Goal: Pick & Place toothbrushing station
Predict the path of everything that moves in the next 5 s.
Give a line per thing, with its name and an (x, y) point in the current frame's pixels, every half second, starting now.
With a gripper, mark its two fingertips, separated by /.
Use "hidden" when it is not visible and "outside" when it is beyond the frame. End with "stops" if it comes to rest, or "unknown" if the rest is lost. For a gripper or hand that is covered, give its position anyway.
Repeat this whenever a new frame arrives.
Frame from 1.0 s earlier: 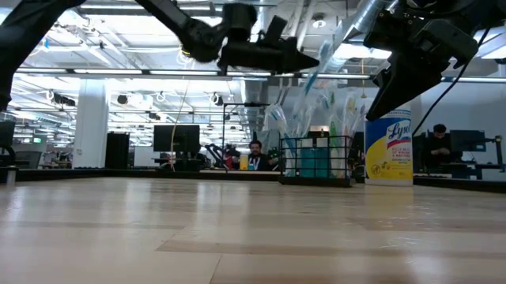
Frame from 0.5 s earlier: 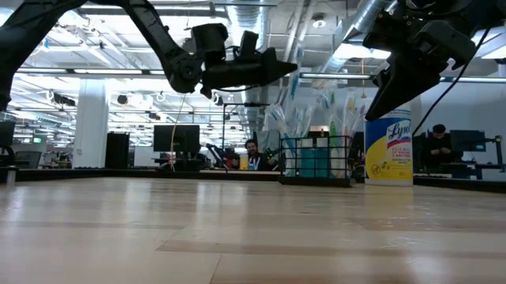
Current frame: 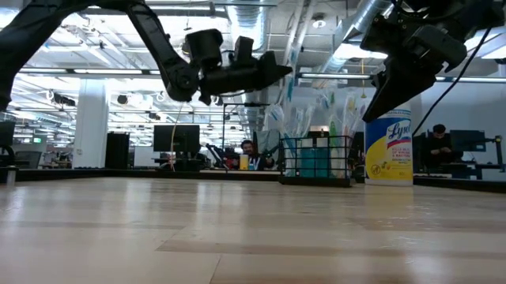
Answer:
blue toothbrush in clear wrapper: (289, 92) (291, 97) (292, 103) (294, 121) (294, 121) (292, 132) stops
robot's left gripper: (291, 68)/(291, 68) (293, 81)/(293, 81) (294, 82)/(294, 82) (295, 100)/(295, 100) (294, 103)/(294, 102) (285, 97)/(289, 95) (266, 74)/(268, 70) (192, 38)/(191, 31) (140, 41)/(135, 33) (123, 54)/(116, 47) (121, 68)/(114, 61)
robot's right gripper: (369, 119)/(365, 121) (371, 121)/(367, 123) (371, 121)/(367, 123) (371, 121)/(367, 123) (372, 121)/(368, 123) (372, 121)/(368, 123) (354, 106)/(352, 108) (365, 56)/(364, 60) (396, 24)/(393, 29) (420, 45)/(416, 50) (429, 67)/(423, 71)

